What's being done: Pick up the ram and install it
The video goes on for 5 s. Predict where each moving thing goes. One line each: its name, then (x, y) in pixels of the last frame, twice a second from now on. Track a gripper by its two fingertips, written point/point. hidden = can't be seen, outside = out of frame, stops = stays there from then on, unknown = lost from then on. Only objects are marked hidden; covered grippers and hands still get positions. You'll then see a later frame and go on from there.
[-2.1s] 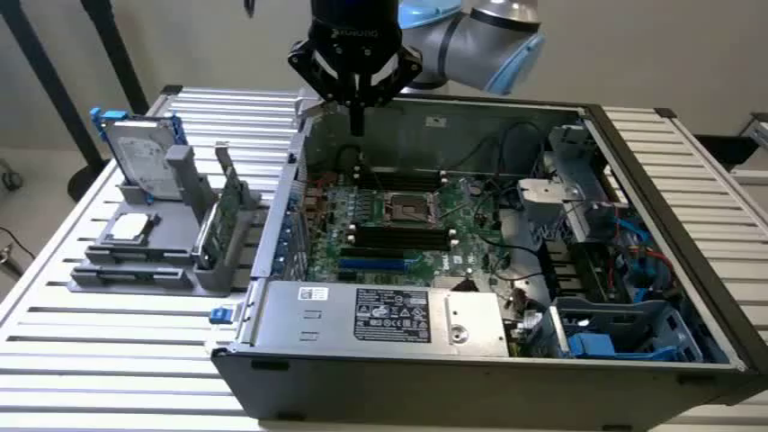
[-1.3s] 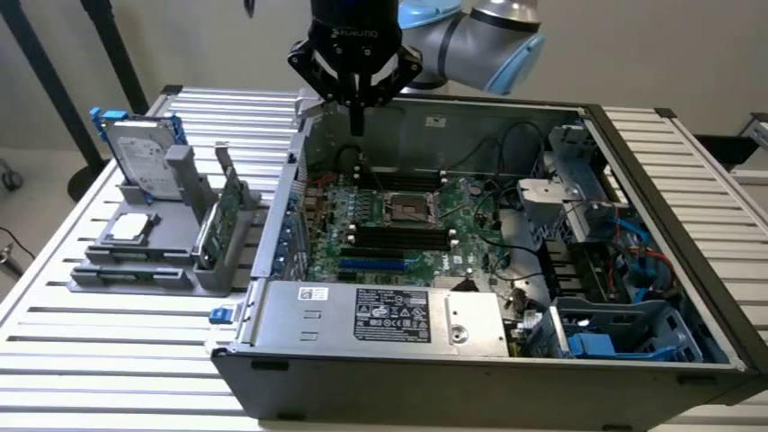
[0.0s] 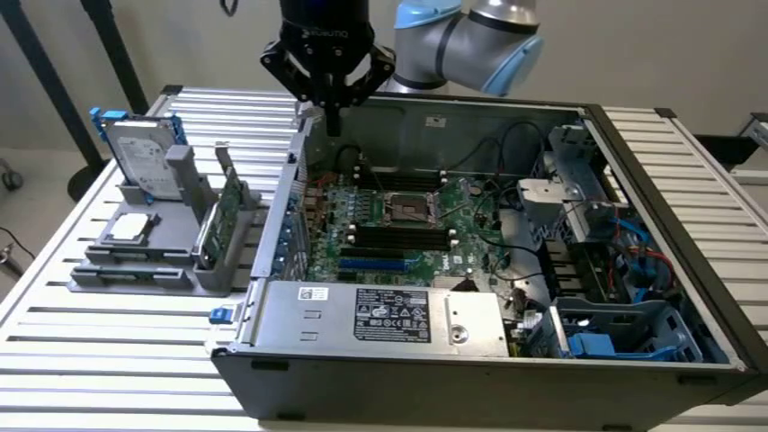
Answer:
gripper: (338, 132)/(337, 132) (317, 132)/(317, 132) (297, 133)/(296, 133) (276, 133)/(275, 133) (255, 134)/(254, 133) (233, 136)/(233, 136) (214, 140)/(214, 140) (195, 145)/(195, 145) (177, 149)/(176, 149) (158, 154)/(157, 154) (140, 158)/(139, 158)

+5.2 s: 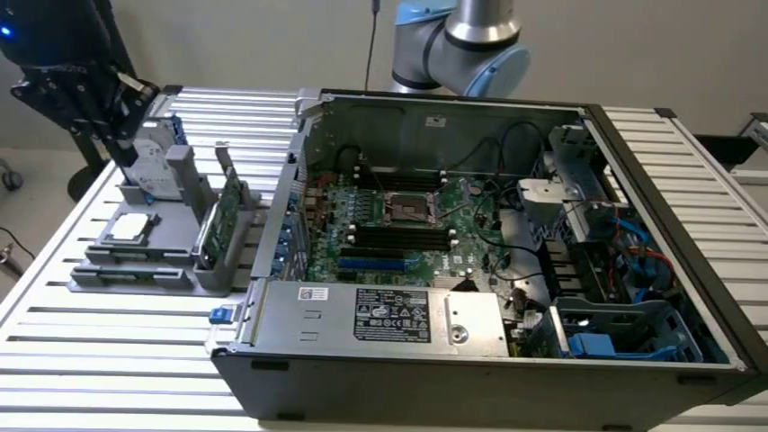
gripper: (132, 160)/(132, 160) (114, 165)/(113, 165) (96, 169)/(96, 169) (84, 174)/(83, 173) (83, 177)/(82, 177) (85, 179)/(84, 179) stops

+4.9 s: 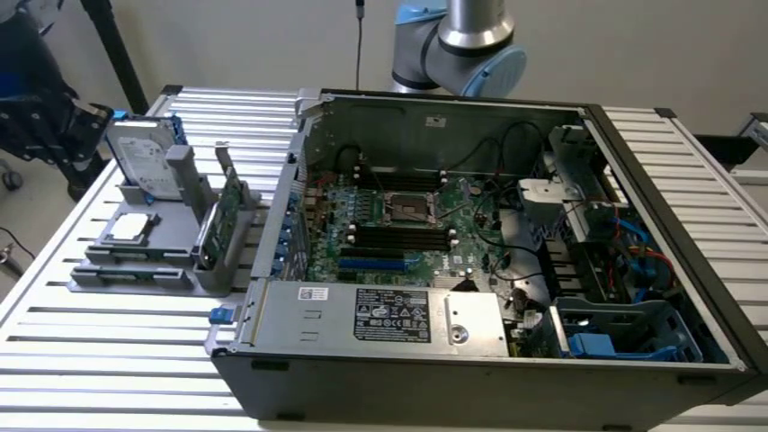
gripper: (86, 182)/(85, 182) (87, 184)/(86, 184) (88, 187)/(87, 187) (89, 189)/(88, 189) (90, 191)/(89, 192) (91, 194)/(90, 194) (92, 196)/(91, 196) (93, 199)/(92, 199) (94, 201)/(93, 201) stops

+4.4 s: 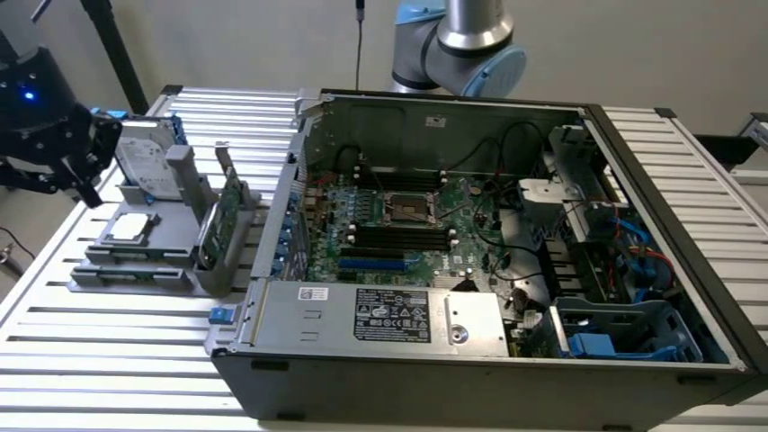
gripper: (94, 203)/(94, 203) (95, 205)/(95, 206) (97, 208)/(96, 208) (98, 210)/(97, 211) (99, 213)/(99, 213) (100, 215)/(100, 216) (101, 218)/(101, 218) (103, 219)/(103, 220) (106, 221)/(106, 221) (105, 226)/(105, 226) (111, 227)/(103, 239)

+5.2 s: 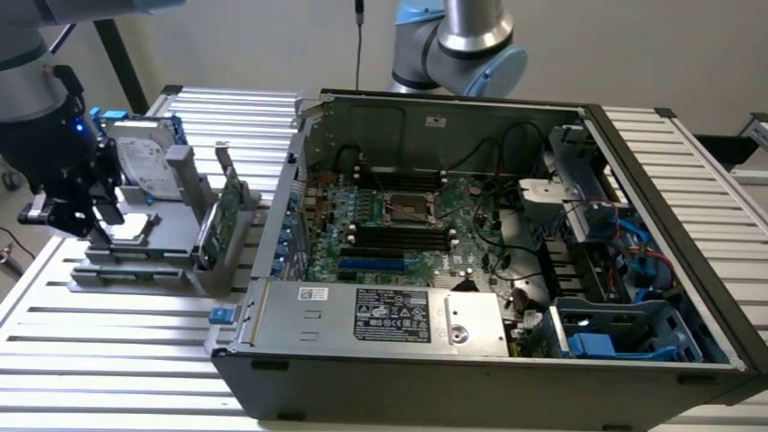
gripper: (114, 227)/(104, 243) (119, 228)/(104, 252) (121, 234)/(107, 258) (124, 240)/(109, 264) (125, 246)/(111, 270) (127, 253)/(113, 277) (129, 259)/(115, 283) (130, 260)/(117, 284) stops

